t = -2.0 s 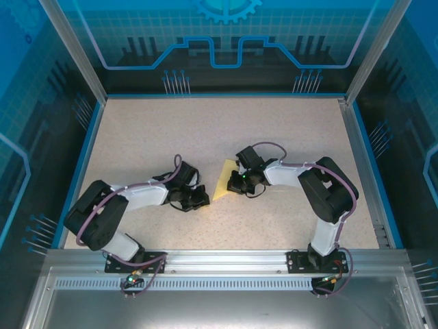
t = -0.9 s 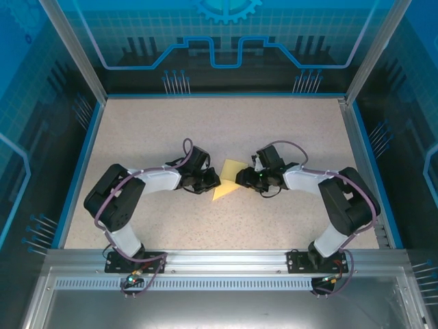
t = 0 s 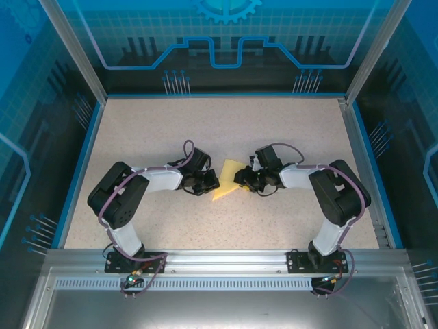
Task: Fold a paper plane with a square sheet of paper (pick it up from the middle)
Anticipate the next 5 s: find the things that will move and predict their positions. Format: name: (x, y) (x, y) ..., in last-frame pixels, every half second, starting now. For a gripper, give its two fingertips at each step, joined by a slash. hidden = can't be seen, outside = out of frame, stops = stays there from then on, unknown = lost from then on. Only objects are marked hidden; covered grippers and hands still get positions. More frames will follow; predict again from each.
yellow folded paper sheet: (234, 179) (233, 179) (233, 179) (232, 180) (231, 179) (235, 170) (244, 161) (240, 175) (234, 180) stops
robot's left gripper: (216, 187)/(217, 187) (215, 187)/(217, 186) (212, 185)/(219, 182) (202, 178)/(217, 175) (189, 183)/(208, 184) (200, 177)/(217, 181) (202, 169)/(219, 175) (203, 173)/(219, 179) (212, 179)/(222, 189) (219, 180)/(224, 186) (221, 182)/(224, 185)
robot's right gripper: (234, 182)/(240, 185) (232, 181)/(236, 183) (235, 183)/(235, 183) (235, 184)/(235, 184) (229, 177)/(229, 177) (238, 173)/(238, 173) (247, 155)/(247, 155) (240, 170)/(240, 170) (229, 176)/(229, 176) (228, 179)/(228, 179) (227, 180)/(227, 180)

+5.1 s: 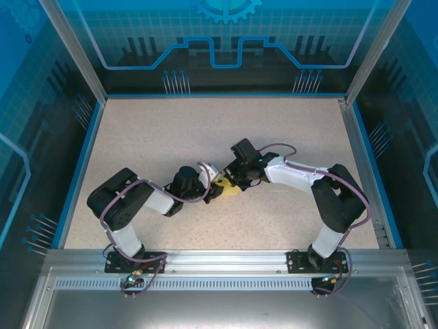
robot's right gripper: (227, 180)/(227, 180) (227, 180)/(227, 180) (226, 180)/(227, 181) (225, 177)/(229, 183) (233, 169)/(244, 178) (230, 178)/(241, 184) (228, 178)/(237, 184) (232, 180)/(240, 186) (232, 178)/(241, 184) stops

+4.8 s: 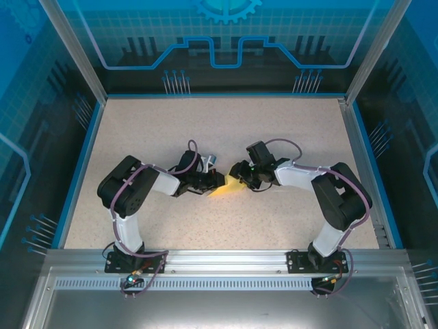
robot's left gripper: (226, 183)/(227, 182) (226, 183)/(227, 183) (222, 182)/(225, 180) (219, 183)/(222, 182) (221, 183)/(225, 182) (225, 185)/(228, 183) (227, 186)/(229, 185) (222, 183)/(225, 182) (218, 185)/(224, 186) stops

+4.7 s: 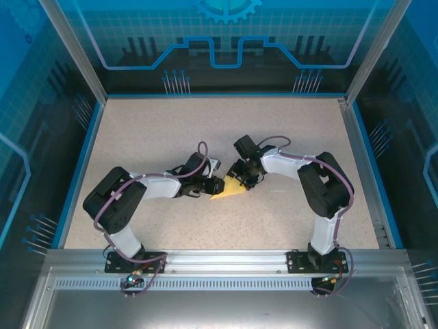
robot's left gripper: (217, 185)/(223, 187) (217, 185)/(222, 187) (217, 185)/(222, 186) (217, 185)/(221, 186) (217, 183)/(221, 184) (226, 184)/(227, 184) (225, 187)/(225, 187) stops

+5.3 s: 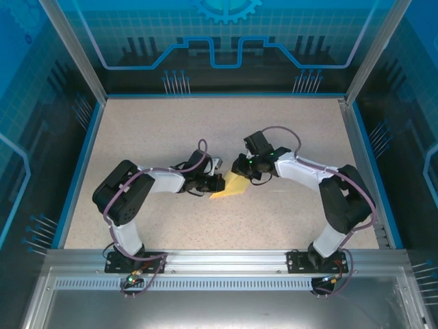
robot's right gripper: (234, 171)/(238, 172) (227, 179)/(228, 180) (231, 180)/(232, 180) (237, 176)/(238, 176) (252, 166)/(253, 167) (236, 166)/(236, 166) (229, 182)/(229, 182) (231, 182)/(231, 182) (259, 165)/(259, 165) (236, 177)/(236, 177) (233, 181)/(233, 181)

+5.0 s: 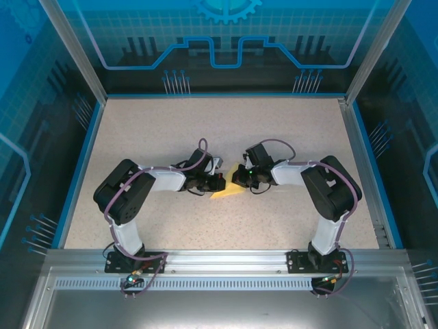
robot's left gripper: (224, 187)/(224, 187) (224, 187)/(224, 187) (223, 185)/(224, 185) (223, 190)/(224, 190) (221, 191)/(221, 191) (216, 194)/(217, 194) (211, 199)/(212, 199) (219, 188)/(220, 188) (217, 194)/(217, 194) stops

